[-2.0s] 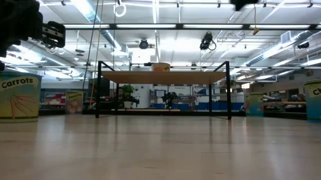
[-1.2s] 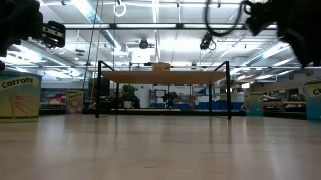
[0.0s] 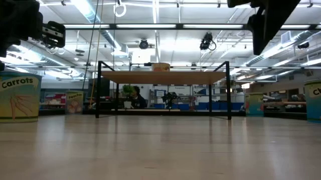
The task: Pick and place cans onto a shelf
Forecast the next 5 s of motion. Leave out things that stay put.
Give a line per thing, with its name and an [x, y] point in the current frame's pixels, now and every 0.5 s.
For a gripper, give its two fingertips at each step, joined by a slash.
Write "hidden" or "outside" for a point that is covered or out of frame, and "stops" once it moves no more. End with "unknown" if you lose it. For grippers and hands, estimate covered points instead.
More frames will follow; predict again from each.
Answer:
blue cherries can: [320, 101] [320, 101] [320, 101] [320, 101] [320, 101] [320, 101] [318, 99] [298, 84] [261, 65] [223, 46] [210, 35]
robot's right gripper: [268, 40]/[257, 55] [310, 41]/[293, 50] outside/[312, 63] [312, 74]/[307, 79] [319, 79]/[314, 85] outside outside [300, 64]/[294, 73] [237, 23]/[234, 39] [206, 27]/[204, 36] [213, 13]/[209, 25]

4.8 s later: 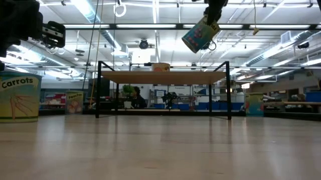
blue cherries can: [201, 34] [223, 35] [281, 80] [282, 92] [268, 96] [260, 99] stops
robot's right gripper: [209, 24]/[207, 33] [237, 21]/[226, 36] [305, 62]/[282, 76] [318, 79]/[292, 87] [278, 70]/[256, 79] [271, 49]/[251, 63] [278, 23]/[264, 36] outside/[300, 76] [302, 81]/[278, 89] [262, 87]/[253, 91] [256, 94]/[249, 95]

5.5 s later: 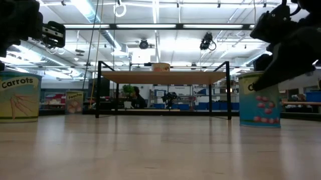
blue cherries can: [259, 99] [259, 99] [260, 99] [261, 99] [236, 67] [188, 17] [177, 24] [185, 50] [193, 63] [197, 64] [199, 64]
robot's right gripper: [253, 89]/[242, 91] [247, 77]/[235, 83] [258, 85]/[244, 89] [255, 80]/[243, 86] [231, 43]/[222, 56] outside/[179, 9] [174, 10]/[175, 22] [180, 42]/[183, 49] [185, 57]/[188, 63] [192, 54]/[195, 60] [191, 55]/[194, 61]

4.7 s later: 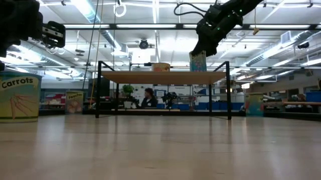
robot's right gripper: [191, 55]/[194, 60] [192, 58]/[195, 64] [192, 54]/[196, 61] [192, 22]/[194, 31] [216, 12]/[222, 19] [233, 31]/[245, 32] [244, 54]/[260, 53] [266, 69]/[281, 69] [284, 37]/[293, 55] outside outside

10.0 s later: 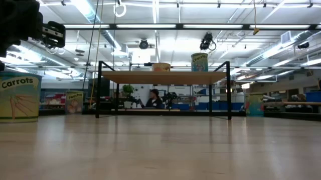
blue cherries can: hidden hidden [284, 42] [282, 34] [261, 62] [241, 92] [244, 95] [246, 95] stops
robot's right gripper: outside outside outside/[258, 39] [298, 25]/[235, 28] [279, 70]/[225, 68] [266, 79]/[214, 79] [279, 75]/[216, 74] [314, 6]/[239, 26] [304, 15]/[256, 40] [279, 21]/[237, 51] [257, 46]/[225, 66]

